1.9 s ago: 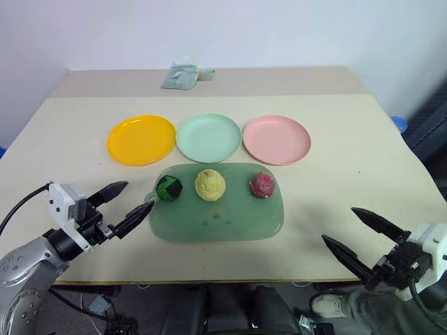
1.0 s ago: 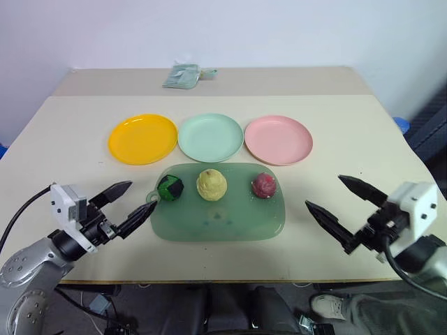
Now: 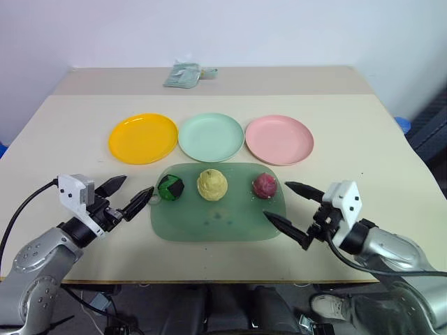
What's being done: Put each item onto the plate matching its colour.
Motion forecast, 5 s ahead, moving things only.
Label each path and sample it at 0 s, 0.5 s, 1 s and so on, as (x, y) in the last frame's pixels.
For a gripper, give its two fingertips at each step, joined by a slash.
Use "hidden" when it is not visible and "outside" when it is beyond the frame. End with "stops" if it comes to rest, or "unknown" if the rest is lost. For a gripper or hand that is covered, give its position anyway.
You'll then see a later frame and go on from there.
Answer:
green and black ball: (170, 188) (170, 188) (170, 188) (170, 188) (170, 181) (172, 155) (203, 136) (216, 132) stops
left gripper: (127, 176)/(154, 186) (152, 171)/(174, 187) (160, 175)/(180, 192) (162, 179)/(181, 197) (167, 173)/(180, 190) (167, 152)/(184, 160) (202, 130)/(214, 139) (203, 124)/(220, 136) (197, 142)/(214, 162) (207, 161)/(223, 185) (206, 164)/(223, 186)
right gripper: (263, 211)/(284, 183) (264, 218)/(282, 183) (260, 221)/(276, 182) (257, 220)/(274, 181) (258, 218)/(275, 180) (259, 211)/(277, 174) (266, 186)/(286, 152) (266, 175)/(287, 144) (268, 180)/(288, 150) (270, 184)/(291, 154) (270, 181)/(292, 151)

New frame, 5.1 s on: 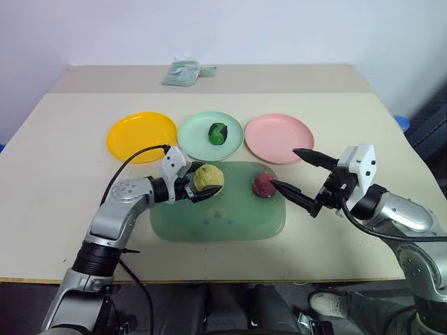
pale yellow pear: (209, 180) (209, 175) (175, 152) (134, 126) (156, 129) (149, 138) (153, 134) stops
dark red round fruit: (264, 185) (264, 185) (264, 185) (264, 185) (262, 184) (262, 184) (252, 172) (240, 156) (241, 157) (240, 157) (258, 133)
left gripper: (205, 164)/(223, 186) (205, 158)/(223, 179) (167, 139)/(188, 151) (120, 117)/(144, 117) (114, 107)/(149, 105) (148, 154)/(167, 177) (149, 159)/(168, 185) (151, 159)/(173, 182) (152, 159)/(177, 180) (149, 162)/(175, 184) (145, 161)/(173, 179)
right gripper: (270, 180)/(292, 150) (272, 184)/(294, 154) (274, 183)/(296, 153) (275, 182)/(297, 152) (272, 180)/(293, 151) (249, 184)/(270, 165) (253, 183)/(267, 170) (248, 168)/(259, 156) (233, 162)/(250, 140) (222, 165)/(238, 144) (241, 135)/(258, 122)

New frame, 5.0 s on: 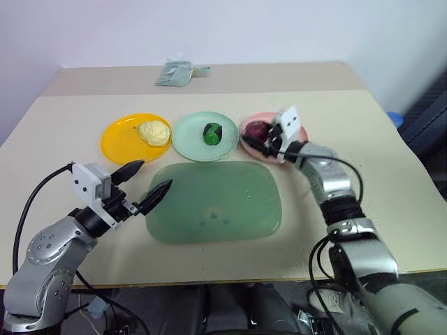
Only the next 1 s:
dark red round fruit: (258, 133) (277, 142) (276, 139)
left gripper: (145, 161)/(173, 179) (138, 153)/(168, 167) (135, 167)/(165, 183)
right gripper: (241, 135)/(258, 122) (259, 137)/(279, 127) (294, 171)/(314, 155)

